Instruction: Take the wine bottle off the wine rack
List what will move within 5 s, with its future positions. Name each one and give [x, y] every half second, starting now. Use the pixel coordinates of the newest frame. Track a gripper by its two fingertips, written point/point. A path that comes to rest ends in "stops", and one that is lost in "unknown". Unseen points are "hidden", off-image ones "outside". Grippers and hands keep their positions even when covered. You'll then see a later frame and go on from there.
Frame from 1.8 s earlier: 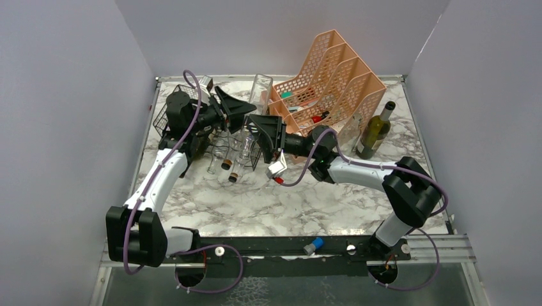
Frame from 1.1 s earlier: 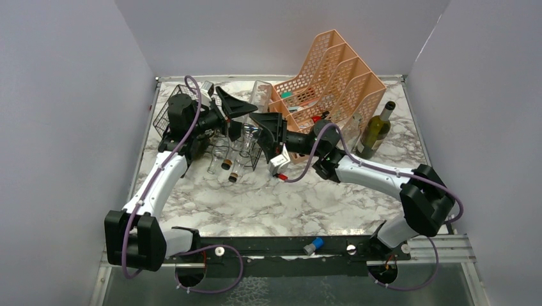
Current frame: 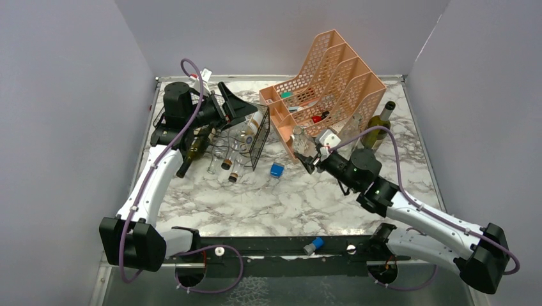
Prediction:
clear empty glass bottle: [302, 145] [315, 149] [324, 149] stops
robot's left gripper: [245, 117]/[256, 108] [245, 117]/[256, 109] [238, 113]/[253, 108] [225, 115]/[245, 113] [222, 116]/[243, 115] [210, 123]/[233, 122] [198, 139]/[224, 135] [197, 165]/[219, 156] [198, 173]/[211, 163] [202, 170]/[216, 159] [209, 169]/[220, 161]
robot's right gripper: [295, 151]/[307, 137] [313, 147]/[327, 140] [313, 141]/[328, 135] [317, 138]/[331, 134] [312, 142]/[336, 133] [315, 150]/[338, 140] [319, 161]/[341, 148] [317, 166]/[338, 153] stops

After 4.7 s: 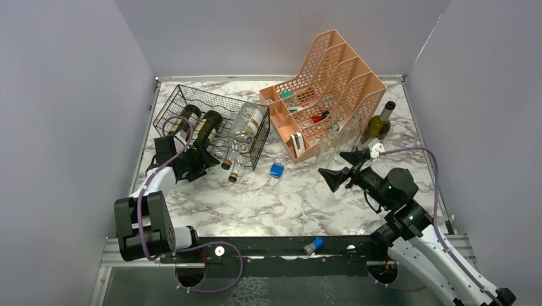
clear empty glass bottle: [221, 145] [221, 145] [221, 145] [219, 149] [217, 152] [214, 157] [211, 161] [208, 165] [205, 168] [203, 172] [199, 177]
robot's left gripper: [206, 171]/[219, 161] [211, 169]/[221, 162] [214, 169]/[220, 164] [215, 171]/[220, 166] [213, 176]/[218, 170] [206, 174]/[211, 169] [204, 184]/[211, 179] [199, 187]/[206, 182] [194, 191]/[202, 186] [189, 196]/[197, 191] [187, 195]/[195, 191]
robot's right gripper: [319, 168]/[339, 153] [320, 168]/[339, 153] [320, 169]/[339, 153] [310, 177]/[326, 160] [307, 178]/[321, 159] [304, 175]/[317, 156] [298, 172]/[311, 151] [290, 174]/[302, 151] [262, 180]/[268, 150] [232, 196]/[232, 164] [214, 206]/[211, 176]

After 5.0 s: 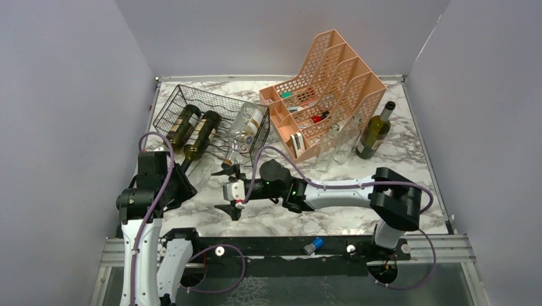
clear empty glass bottle: [199, 177] [197, 181] [198, 185] [205, 189] [236, 193] [267, 178] [285, 159] [296, 152] [302, 153] stops
robot's left gripper: [187, 195]/[195, 191] [187, 197]/[195, 193] [186, 195]/[194, 191] [154, 170]/[185, 159] [151, 148]/[183, 138] [159, 144]/[190, 135] [161, 145]/[191, 136] [162, 144]/[192, 136] [164, 144]/[194, 135] stops
robot's right gripper: [214, 206]/[210, 176] [195, 200]/[195, 172] [190, 194]/[189, 177] [196, 200]/[196, 181] [228, 211]/[226, 189] [265, 191]/[273, 174] [279, 156]/[293, 147] [285, 145]/[300, 139] [291, 147]/[306, 141] [294, 146]/[309, 141] [291, 150]/[311, 141]

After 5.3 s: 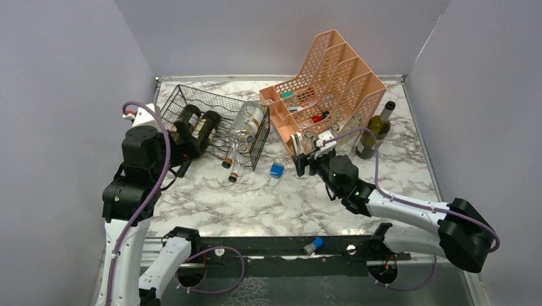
clear corked bottle: [241, 130] [241, 130] [241, 130] [241, 130] [241, 130] [242, 130] [246, 125] [251, 121] stops
clear corked bottle with label: [246, 142] [246, 142] [246, 142] [246, 142] [246, 142] [247, 142] [250, 138] [255, 133] stops
robot's left gripper: [167, 148]/[196, 139] [174, 154]/[202, 146] [197, 160]/[220, 151] [211, 152]/[219, 144] [220, 143]/[224, 134] [221, 140]/[225, 130] [232, 133]/[235, 126] [232, 130]/[238, 117] [198, 134]/[216, 125] [183, 161]/[196, 150] [193, 162]/[203, 154]
robot's right gripper: [293, 155]/[313, 145] [300, 161]/[323, 148] [305, 166]/[327, 151] [310, 167]/[332, 152] [313, 167]/[335, 152] [315, 168]/[338, 153] stops

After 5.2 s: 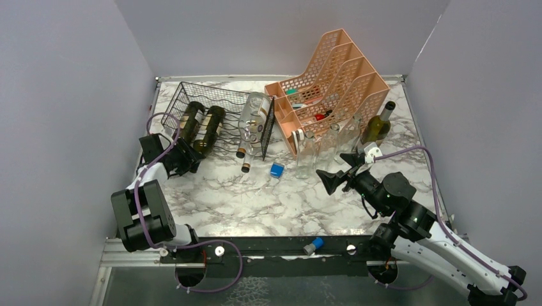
dark wine bottle with black neck: [207, 135] [207, 136] [207, 139] [205, 145] [204, 150] [202, 154] [198, 155] [195, 157] [191, 160] [191, 164] [193, 166]
robot's left gripper: [196, 163]/[204, 156] [200, 163]/[205, 157] [201, 165]/[205, 159] [202, 172]/[206, 166] [201, 177]/[205, 170] [197, 180]/[202, 173] [189, 179]/[196, 172] [186, 176]/[194, 171] [181, 174]/[188, 170] [182, 170]/[190, 167] [187, 169]/[195, 168]
robot's right gripper: [317, 169]/[340, 154] [317, 169]/[340, 154] [317, 169]/[339, 154] [315, 169]/[337, 154] [313, 170]/[335, 154] [312, 171]/[333, 155] [310, 173]/[331, 156] [305, 174]/[324, 155] [289, 173]/[303, 146] [235, 188]/[239, 157] [191, 183]/[194, 154]

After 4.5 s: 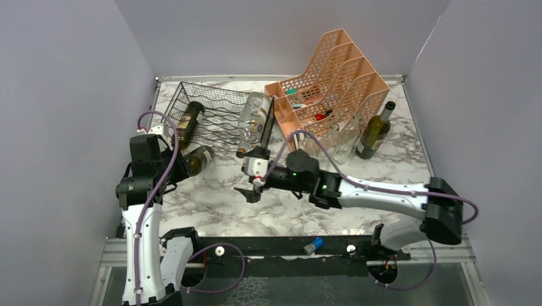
dark wine bottle with black neck: [191, 164] [193, 166] [193, 166] [195, 166] [204, 169] [236, 172] [274, 174] [313, 180] [334, 176] [354, 172] [373, 162]
robot's left gripper: [182, 170]/[190, 167] [187, 169]/[195, 168] [187, 170]/[195, 168] [186, 168]/[195, 167] [168, 150]/[192, 147] [152, 146]/[179, 140] [161, 150]/[186, 144] [170, 149]/[194, 144] [174, 150]/[197, 144] stops
robot's right gripper: [234, 188]/[239, 157] [191, 183]/[194, 154] [189, 184]/[191, 156] [190, 178]/[192, 155] [197, 180]/[202, 158] [217, 184]/[224, 162] [260, 181]/[273, 161] [302, 182]/[323, 174] [329, 168]/[351, 171] [350, 154]/[371, 161] [373, 145]/[393, 156]

